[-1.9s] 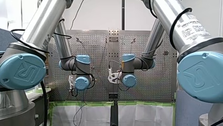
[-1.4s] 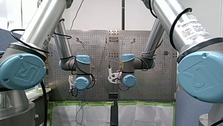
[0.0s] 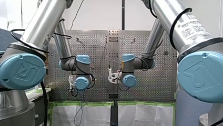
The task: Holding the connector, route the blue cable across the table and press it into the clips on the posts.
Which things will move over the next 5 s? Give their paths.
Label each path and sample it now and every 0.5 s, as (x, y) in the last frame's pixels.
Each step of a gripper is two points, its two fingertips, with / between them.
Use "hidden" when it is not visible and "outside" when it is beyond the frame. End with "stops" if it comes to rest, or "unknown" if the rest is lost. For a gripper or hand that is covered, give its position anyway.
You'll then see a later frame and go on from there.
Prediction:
thin blue cable with connector: (85, 102) (85, 102) (85, 102) (85, 102) (85, 102) (84, 101) (81, 100) (80, 99) (80, 96) (80, 91) (80, 86)
left gripper: (86, 80)/(89, 80) (86, 80)/(89, 80) (86, 80)/(89, 80) (86, 80)/(89, 80) (86, 80)/(89, 80) (84, 80)/(87, 80) (81, 79)/(84, 79) (79, 78)/(82, 78) (79, 72)/(82, 72) (77, 64)/(80, 64) (74, 56)/(77, 56)
right gripper: (123, 79)/(124, 79) (123, 79)/(124, 79) (123, 79)/(124, 79) (123, 79)/(124, 79) (123, 79)/(124, 79) (122, 80)/(123, 80) (120, 82)/(121, 82) (118, 80)/(120, 80) (115, 67)/(116, 67) (110, 60)/(112, 60) (106, 55)/(107, 55)

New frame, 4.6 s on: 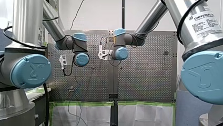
thin blue cable with connector: (80, 90) (79, 85) (79, 83) (79, 81) (79, 80) (79, 78) (79, 77) (78, 77) (78, 78) (76, 78) (76, 78)
left gripper: (76, 62)/(79, 62) (74, 55)/(77, 55) (73, 51)/(76, 51) (73, 48)/(75, 48) (72, 46)/(75, 46) (72, 45)/(75, 45) (72, 45)/(74, 45) (71, 45)/(74, 45) (69, 45)/(72, 45) (67, 47)/(69, 47) (67, 47)/(70, 47)
right gripper: (109, 58)/(111, 58) (105, 54)/(106, 54) (101, 51)/(103, 51) (99, 49)/(101, 49) (97, 47)/(99, 47) (96, 44)/(97, 44) (94, 39)/(96, 40) (93, 39)/(94, 39) (93, 41)/(94, 41) (94, 42)/(96, 42) (94, 42)/(96, 42)

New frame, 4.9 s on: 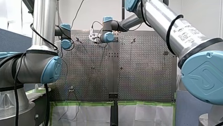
thin blue cable with connector: (76, 78) (77, 78) (77, 78) (78, 78) (80, 78) (81, 78) stops
left gripper: (67, 47)/(70, 47) (67, 47)/(70, 47) (68, 46)/(70, 46) (69, 45)/(72, 45) (74, 43)/(76, 43) (77, 42)/(80, 42) (80, 41)/(82, 41) (82, 41)/(85, 41) (82, 43)/(84, 43) (81, 44)/(84, 44) (81, 46)/(84, 46)

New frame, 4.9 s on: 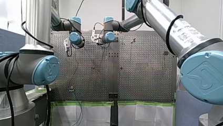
thin blue cable with connector: (82, 79) (81, 81) (80, 82) (79, 83) (78, 82) (77, 82) (78, 81) (77, 81) (77, 80) stops
left gripper: (81, 45)/(84, 45) (82, 50)/(84, 50) (83, 59)/(85, 59) (84, 67)/(87, 67) (85, 70)/(87, 70) (85, 70)/(87, 70) (85, 71)/(87, 71) (84, 71)/(87, 71) (84, 70)/(86, 70) stops
right gripper: (97, 44)/(99, 44) (98, 49)/(99, 50) (99, 57)/(100, 58) (99, 65)/(101, 66) (101, 68)/(103, 68) (102, 69)/(104, 70) (104, 68)/(105, 69) (104, 67)/(106, 68) (106, 67)/(108, 68) (108, 68)/(110, 69) (109, 69)/(110, 69)

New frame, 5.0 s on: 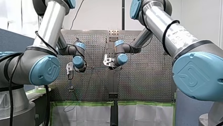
thin blue cable with connector: (78, 79) (79, 79) (79, 79) (79, 79) (78, 79) (78, 79) (79, 79) (79, 78) (80, 74) (80, 70) (83, 66)
left gripper: (84, 69)/(86, 69) (85, 69)/(88, 69) (90, 70)/(92, 70) (95, 71)/(97, 71) (98, 71)/(101, 71) (99, 71)/(102, 71) (100, 73)/(103, 73) (101, 70)/(103, 70) (101, 64)/(103, 64) (101, 57)/(103, 57) (100, 48)/(102, 48)
right gripper: (109, 69)/(110, 69) (109, 69)/(111, 70) (111, 69)/(112, 70) (112, 69)/(114, 70) (113, 70)/(115, 70) (113, 70)/(115, 70) (113, 70)/(115, 70) (114, 68)/(116, 68) (115, 63)/(117, 64) (117, 58)/(119, 59) (117, 48)/(119, 49)

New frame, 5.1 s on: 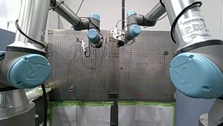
left gripper: (99, 47)/(102, 47) (98, 39)/(101, 39) (99, 42)/(101, 42) (99, 44)/(102, 44) (99, 46)/(102, 46) (99, 47)/(102, 47) (98, 46)/(101, 46) (98, 44)/(101, 44) (101, 39)/(104, 39) (105, 38)/(108, 37) (109, 39)/(112, 38)
right gripper: (117, 46)/(118, 47) (116, 36)/(118, 37) (118, 38)/(120, 38) (119, 40)/(121, 41) (121, 41)/(122, 42) (122, 41)/(124, 42) (122, 41)/(124, 42) (122, 41)/(124, 42) (123, 41)/(125, 42) (124, 41)/(126, 42) (125, 41)/(127, 42)

